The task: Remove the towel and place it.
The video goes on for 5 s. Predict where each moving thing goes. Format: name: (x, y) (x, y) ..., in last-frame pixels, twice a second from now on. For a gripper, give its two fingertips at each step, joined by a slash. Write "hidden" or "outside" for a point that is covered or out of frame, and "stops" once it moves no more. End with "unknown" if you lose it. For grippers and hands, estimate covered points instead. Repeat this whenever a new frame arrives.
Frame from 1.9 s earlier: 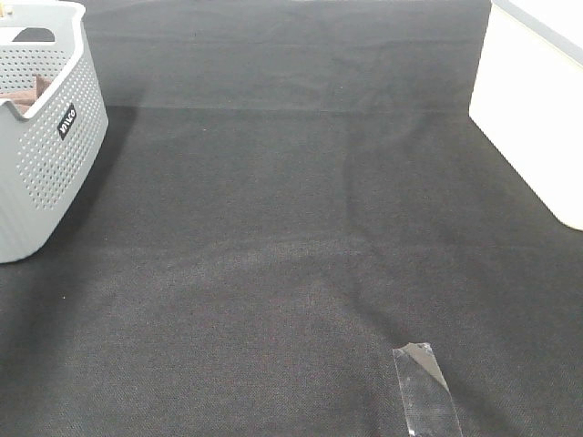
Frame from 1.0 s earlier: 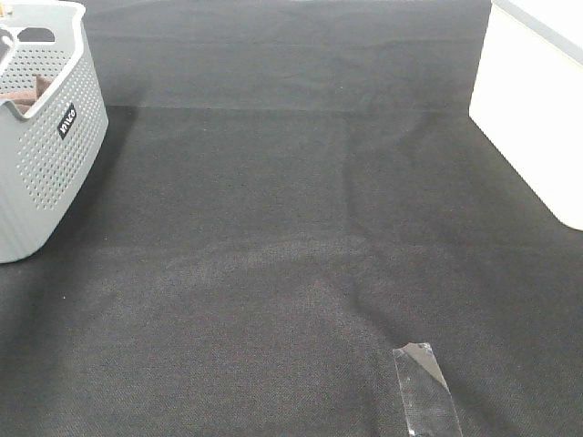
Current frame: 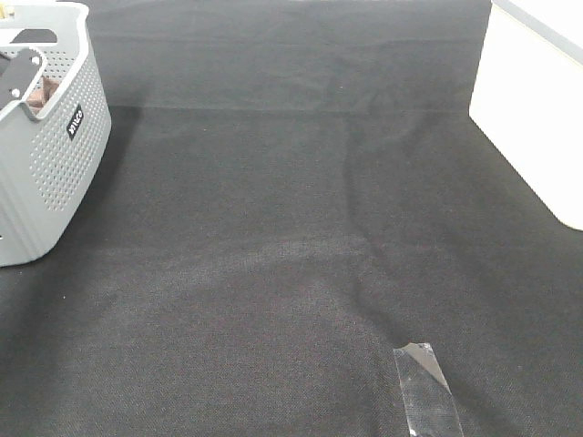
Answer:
brown towel: (35, 96) (33, 97) (32, 97) (31, 97) (25, 78) (44, 45) (98, 44) (143, 54) (165, 55) (172, 65) (166, 62)
right gripper: outside outside outside outside outside outside outside (399, 102)/(435, 62) (286, 83)/(308, 59) (229, 64)/(261, 45) (199, 126)/(239, 97)

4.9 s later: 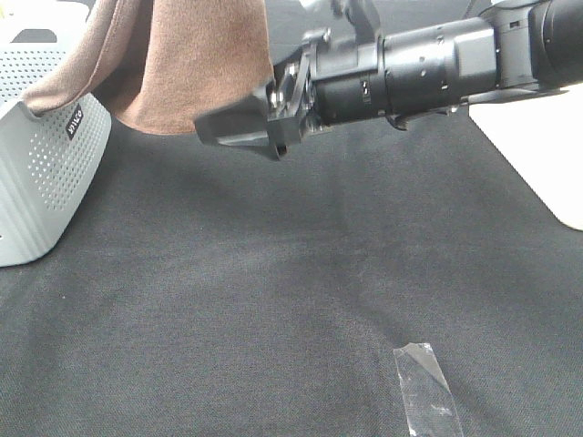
brown towel: (166, 62) (166, 64) (169, 64) (174, 45) (218, 88) (268, 95) (312, 76) (290, 74) (282, 66) (281, 66) (286, 69)
right gripper: (197, 129)/(239, 98) (214, 103)/(242, 88) (223, 97)/(230, 91) outside outside outside outside outside outside outside outside

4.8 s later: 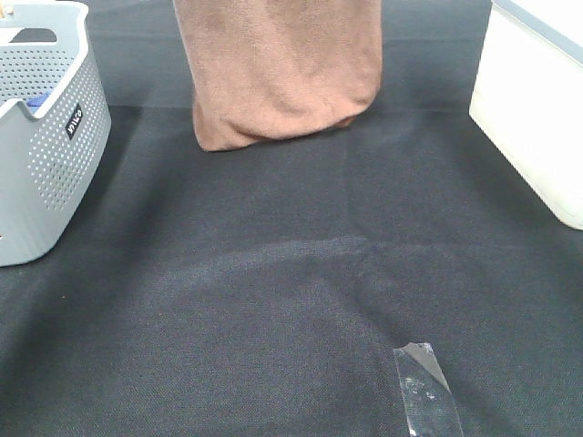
brown towel: (281, 67) (294, 72) (307, 77) (319, 82) (317, 98) (301, 183) (288, 266) (304, 315) stops
left gripper: outside outside outside outside (109, 56)/(117, 51) (54, 195)/(61, 187) outside outside outside outside outside
right gripper: outside outside outside outside (550, 32)/(557, 38) (559, 151)/(564, 159) (572, 304)/(576, 312) outside outside outside outside

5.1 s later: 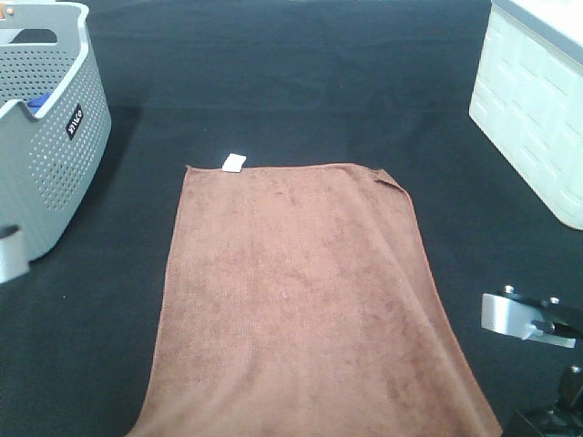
left gripper: outside outside outside outside outside (115, 286)/(195, 305) (125, 188)/(193, 192) (160, 168)/(220, 170) (148, 181)/(202, 178) (144, 192)/(193, 187) (161, 193)/(209, 187)
right gripper: outside outside outside outside (481, 379)/(552, 382) (488, 236)/(554, 246) (469, 157)/(527, 165) (443, 181)/(496, 189) (409, 180)/(454, 185) (387, 183)/(426, 189) (363, 181)/(400, 185)

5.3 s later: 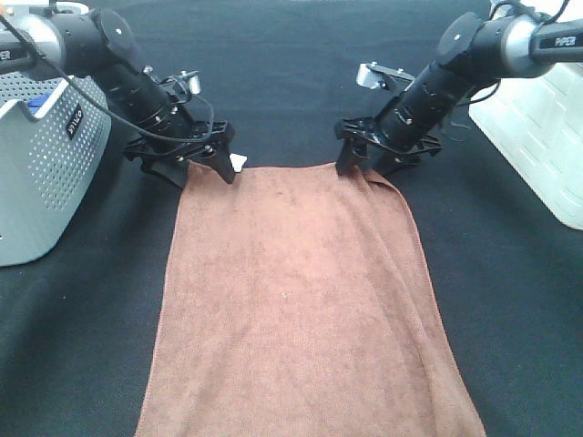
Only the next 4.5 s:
brown towel: (303, 313) (303, 313) (303, 313) (296, 299) (296, 280) (298, 274) (298, 278) (298, 283) (298, 284) (298, 288)
left gripper: (181, 188)/(230, 182) (194, 189)/(208, 189) (196, 190)/(201, 190) (192, 148)/(197, 148) (193, 103)/(198, 103) (195, 88)/(200, 88) (199, 100)/(204, 100) (201, 111)/(206, 111) (200, 116)/(207, 113) (200, 115)/(211, 110)
right gripper: (342, 174)/(377, 175) (353, 177)/(368, 175) (364, 178)/(370, 176) (363, 147)/(369, 146) (363, 105)/(369, 105) (365, 92)/(371, 92) (365, 102)/(370, 102) (362, 111)/(368, 111) (357, 113)/(371, 114) (352, 122)/(379, 122)

